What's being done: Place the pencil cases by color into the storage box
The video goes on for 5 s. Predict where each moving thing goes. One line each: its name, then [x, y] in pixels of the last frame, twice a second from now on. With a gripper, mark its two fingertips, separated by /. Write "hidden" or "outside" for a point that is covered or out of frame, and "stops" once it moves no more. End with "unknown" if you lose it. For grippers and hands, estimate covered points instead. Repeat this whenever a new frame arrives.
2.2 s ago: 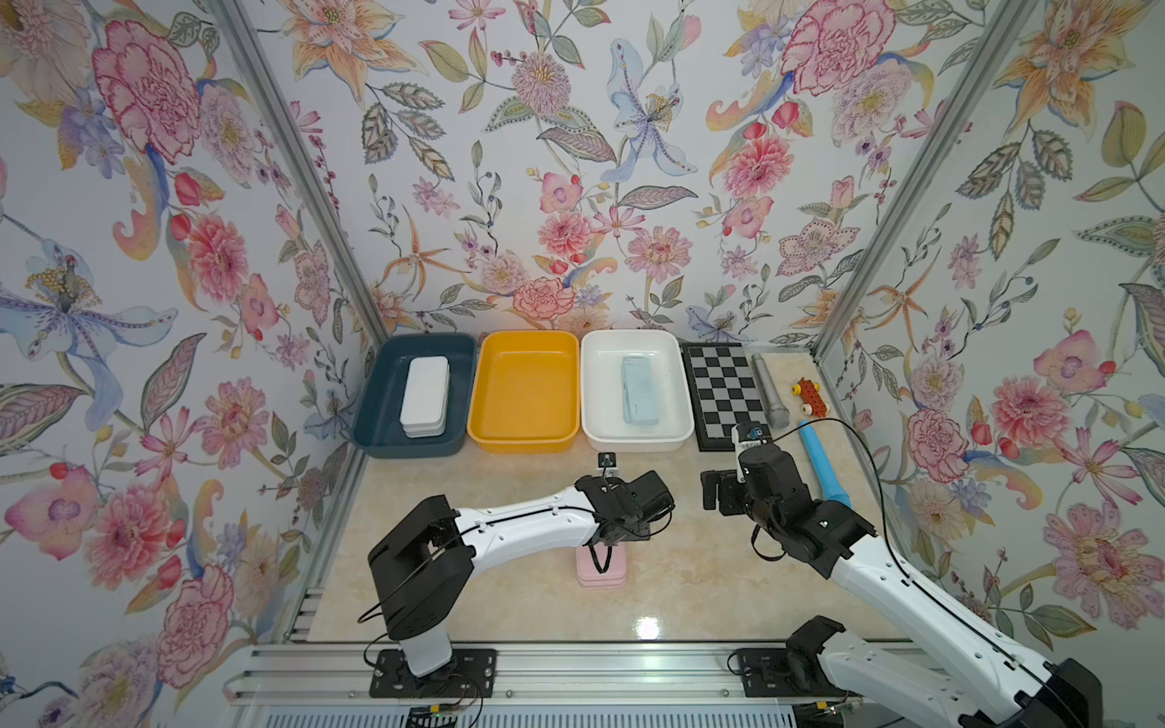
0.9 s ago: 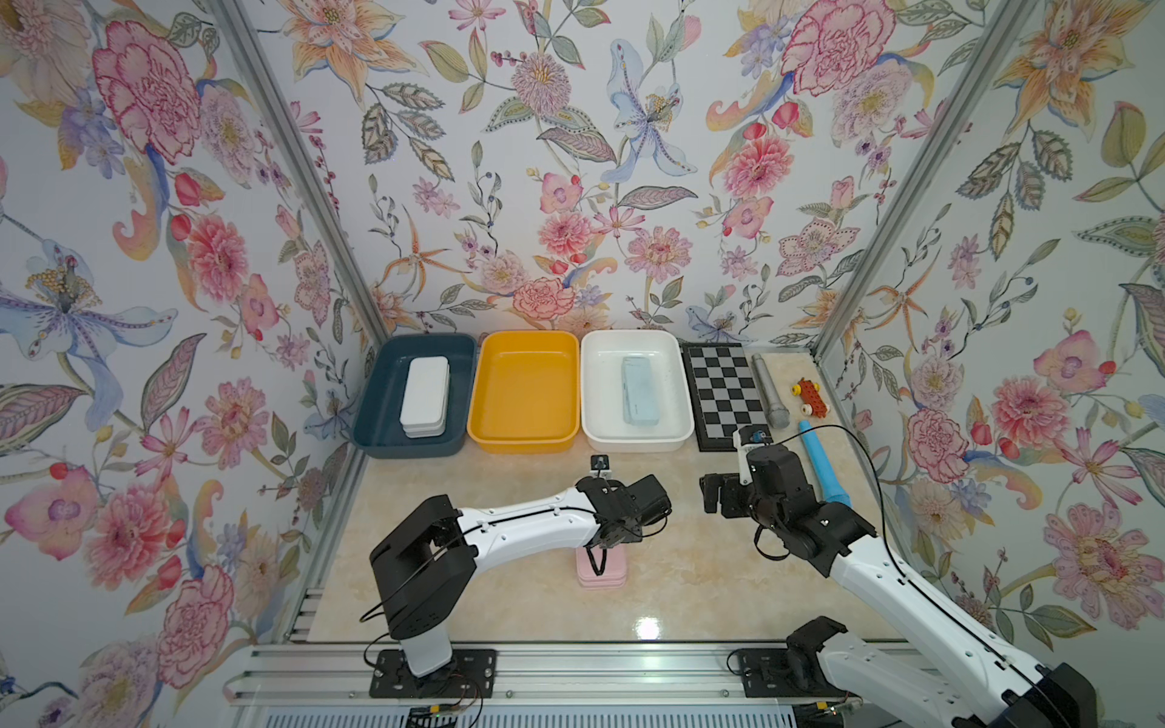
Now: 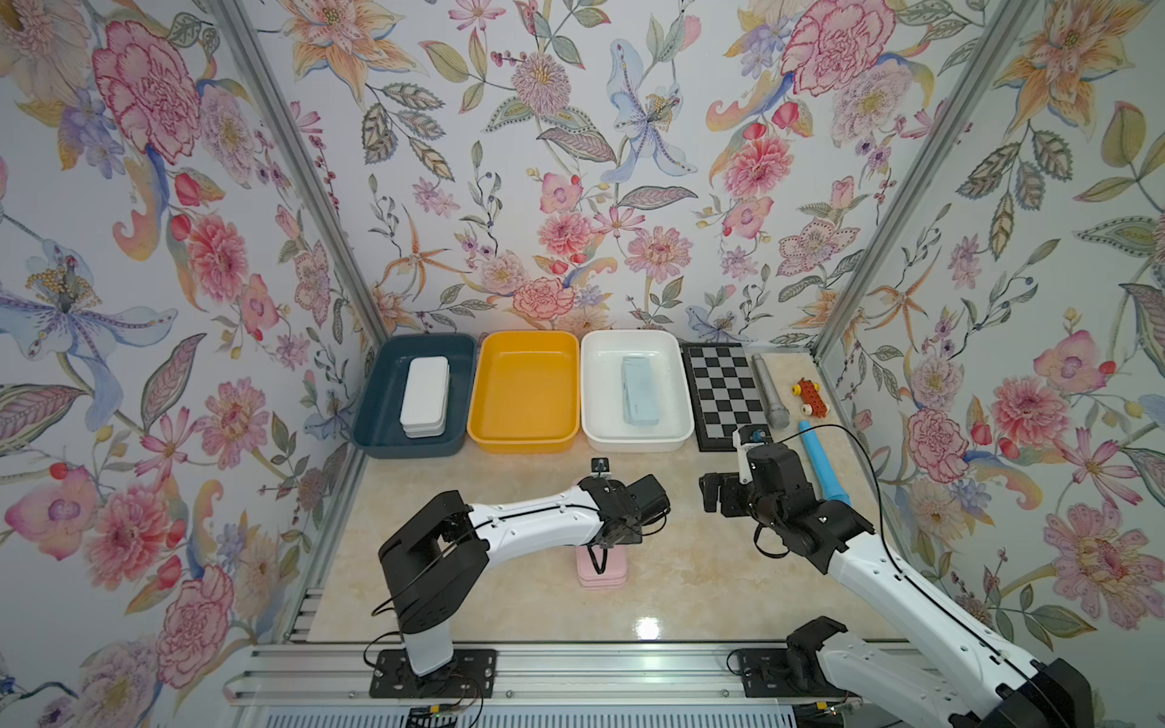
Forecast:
pink pencil case: [599, 535] [601, 535] [597, 509] [593, 482] [566, 400] [539, 386] [537, 392] stops
robot's left gripper: [579, 532]/[625, 524] [583, 532]/[627, 523] [594, 523]/[639, 519] [572, 474]/[619, 470] [548, 387]/[591, 385] [522, 378]/[559, 373] [522, 391]/[557, 385] [520, 396]/[554, 390] [519, 393]/[555, 387] stops

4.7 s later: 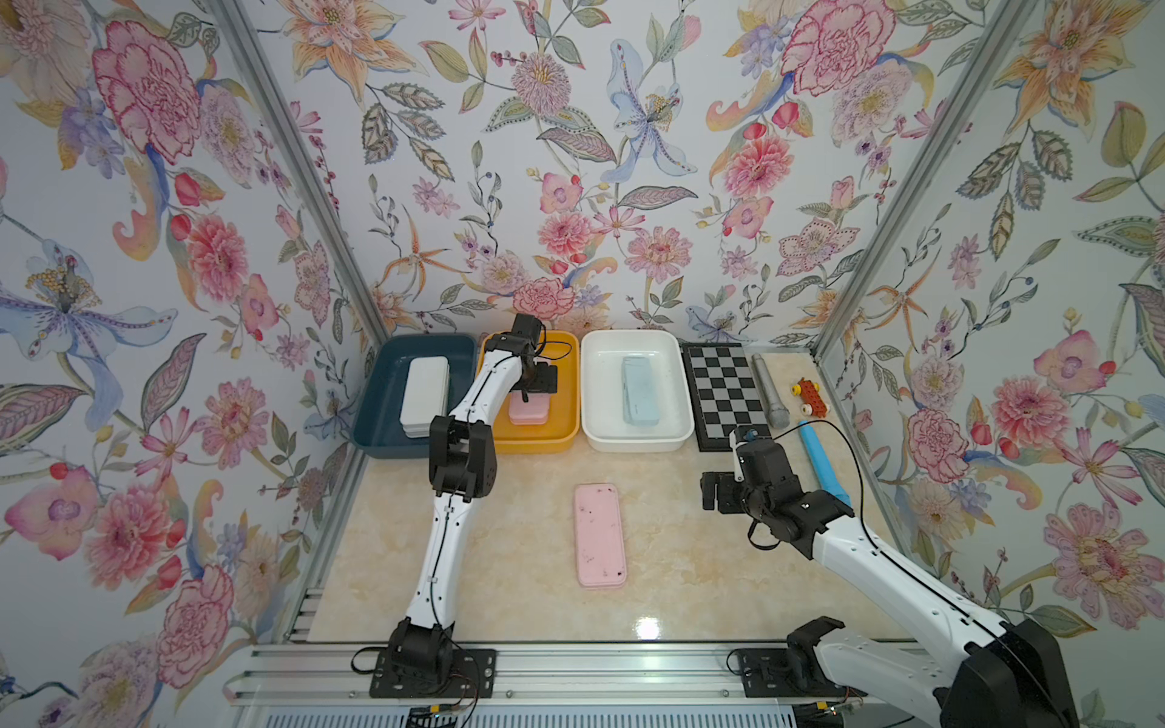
robot's right gripper: [702, 483]/[750, 482] [683, 473]/[729, 469] [662, 463]/[707, 457] [654, 448]/[699, 443] [654, 449]/[699, 444] [654, 449]/[699, 444] [654, 448]/[698, 443] [640, 439]/[683, 433] [610, 429]/[651, 420] [607, 431]/[647, 423] [575, 422]/[607, 414]

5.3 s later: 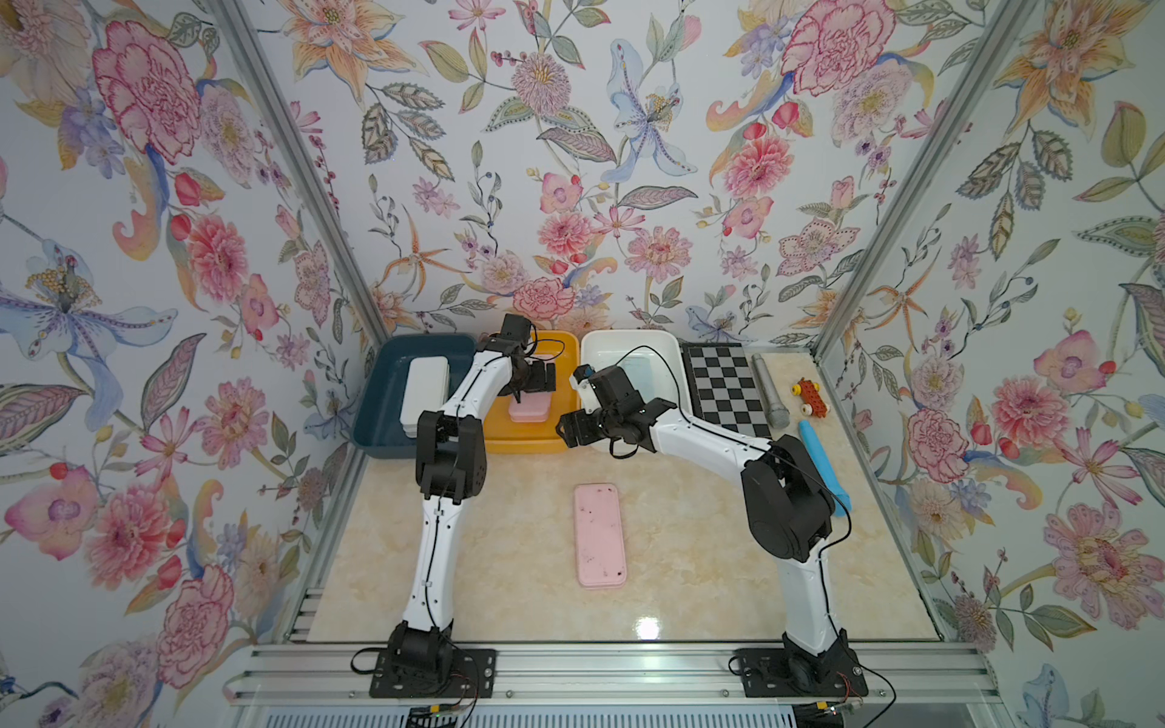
robot's left gripper: [518, 390]/[554, 381] [520, 397]/[554, 388] [520, 398]/[555, 389] [520, 398]/[555, 389] [520, 398]/[555, 388] [525, 398]/[559, 389] [523, 395]/[557, 385] [522, 392]/[556, 382] [517, 387]/[551, 377] [488, 358]/[527, 348] [486, 355]/[526, 345]
robot's right gripper: [557, 429]/[588, 419] [533, 427]/[566, 415] [521, 423]/[550, 411] [519, 424]/[541, 416] [525, 424]/[537, 419] [529, 418]/[541, 414] [532, 415]/[540, 413] [530, 422]/[538, 420] [528, 421]/[539, 418] [519, 417]/[542, 410] [526, 446]/[559, 433]

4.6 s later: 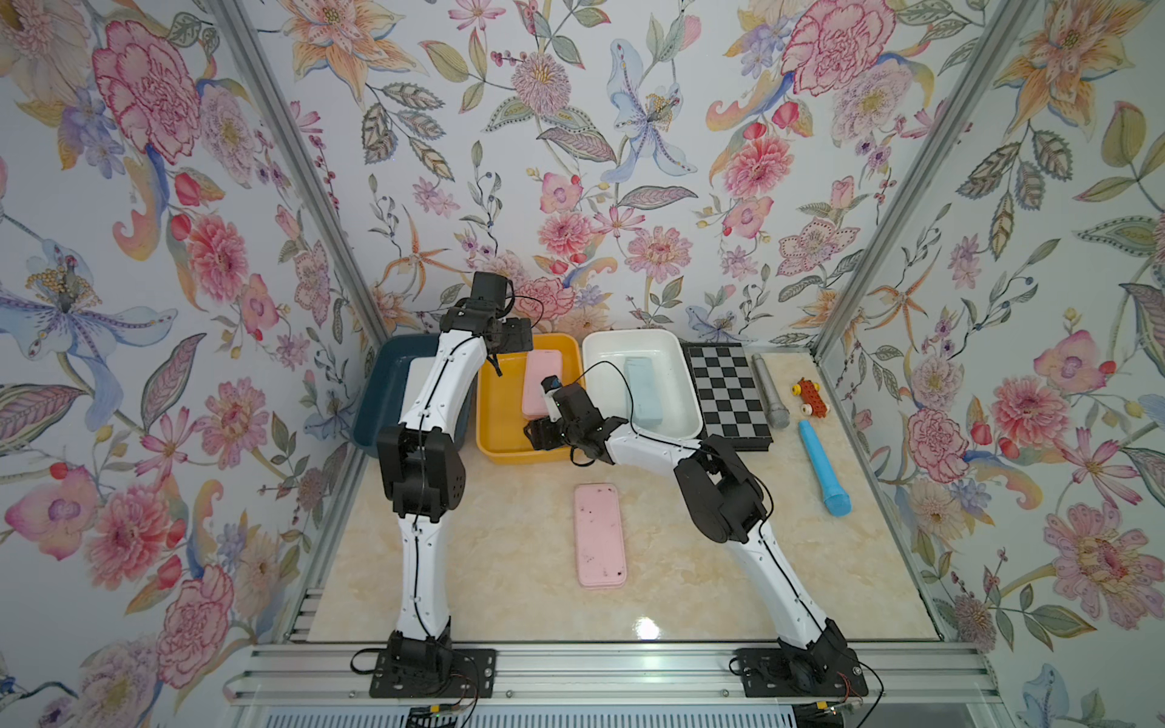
pink patterned pencil case: [599, 535] [599, 535] [599, 535] [599, 535] [599, 535] [599, 535] [599, 535] [599, 535] [600, 535] [605, 529] [581, 463]
robot's left gripper: [486, 345]/[526, 336] [485, 355]/[526, 345] [466, 358]/[510, 347] [438, 401]/[485, 388] [444, 425]/[491, 413] [442, 439]/[491, 429] [439, 441]/[488, 430] [441, 445]/[488, 434] [442, 446]/[489, 435] [445, 446]/[492, 435] [434, 449]/[479, 434]
robot's right gripper: [524, 431]/[550, 423] [524, 444]/[558, 430] [520, 424]/[555, 407] [550, 435]/[589, 410] [580, 485]/[624, 469] [572, 524]/[620, 515] [574, 528]/[622, 525] [576, 528]/[623, 526] [577, 536]/[622, 533] [584, 530]/[628, 526] [563, 462]/[609, 455]

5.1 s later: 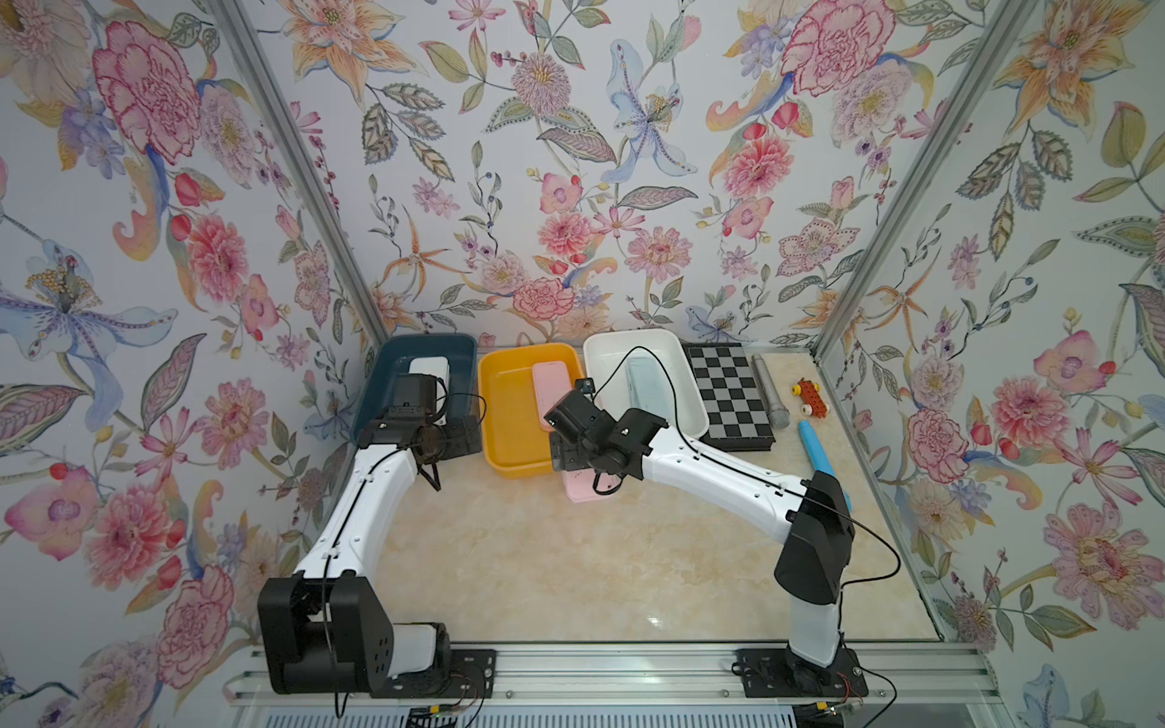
pink patterned pencil case: [577, 453] [546, 395] [547, 389] [545, 395] [548, 402] stops
robot's left gripper: [433, 450]/[477, 433] [419, 448]/[461, 428] [420, 451]/[461, 430] [420, 450]/[460, 428] [420, 450]/[459, 427] [421, 450]/[459, 427] [421, 437]/[464, 417] [401, 419]/[450, 402] [403, 473]/[451, 457] [402, 469]/[449, 458] [430, 457]/[474, 454]
robot's right gripper: [560, 447]/[605, 441] [529, 401]/[569, 391] [527, 391]/[563, 379] [528, 397]/[562, 384] [526, 389]/[563, 377] [528, 385]/[564, 373] [543, 379]/[582, 361] [676, 387]/[727, 375] [730, 453]/[781, 448] [754, 469]/[806, 471] [743, 456]/[792, 457]

